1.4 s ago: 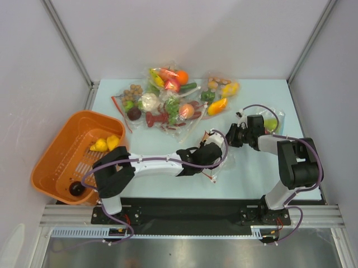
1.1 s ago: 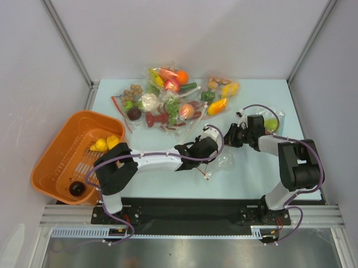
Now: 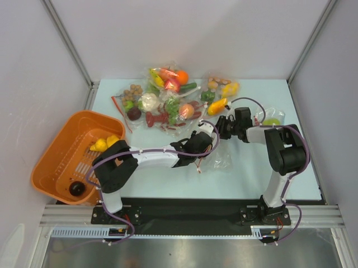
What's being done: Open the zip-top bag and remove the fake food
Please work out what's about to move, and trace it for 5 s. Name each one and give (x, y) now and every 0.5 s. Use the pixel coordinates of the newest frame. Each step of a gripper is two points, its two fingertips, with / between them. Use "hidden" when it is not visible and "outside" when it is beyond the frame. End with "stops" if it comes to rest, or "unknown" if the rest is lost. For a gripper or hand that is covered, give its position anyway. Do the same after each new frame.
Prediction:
clear zip-top bag with red zipper: (214, 152) (214, 152) (215, 155) (215, 157) (213, 158) (210, 159) (203, 159) (202, 158) (201, 158) (209, 149) (214, 145)
small yellow-orange fake fruit: (208, 149) hidden hidden hidden hidden hidden hidden hidden hidden (179, 136) (155, 130)
robot's left gripper: (198, 146)/(205, 149) (199, 147)/(210, 152) (200, 144)/(214, 149) (198, 145)/(211, 150) (197, 150)/(209, 156) (197, 150)/(208, 157) (191, 146)/(203, 153) (189, 147)/(201, 153) (188, 146)/(200, 153) (184, 139)/(196, 146) (155, 126)/(168, 129)
robot's right gripper: (208, 135)/(211, 135) (210, 138)/(210, 138) (211, 142)/(211, 142) (209, 146)/(209, 146) (216, 143)/(216, 143) (221, 140)/(221, 140) (224, 140)/(227, 140) (216, 149)/(222, 149) (215, 149)/(215, 149) (224, 141)/(224, 141) (233, 138)/(233, 138)

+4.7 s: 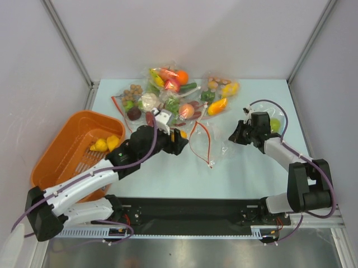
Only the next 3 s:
small yellow-orange fake fruit: (179, 136) (140, 126) hidden hidden hidden hidden hidden
robot's left gripper: (175, 134)/(187, 140) (137, 124)/(151, 124) (93, 129)/(108, 124) (83, 139)/(103, 130) (90, 131)/(110, 125) (105, 116)/(127, 115) unknown
robot's right gripper: (229, 138)/(229, 138) (233, 136)/(239, 137) (239, 129)/(251, 131) (240, 128)/(252, 130) (240, 125)/(256, 127) (244, 119)/(262, 122) unknown

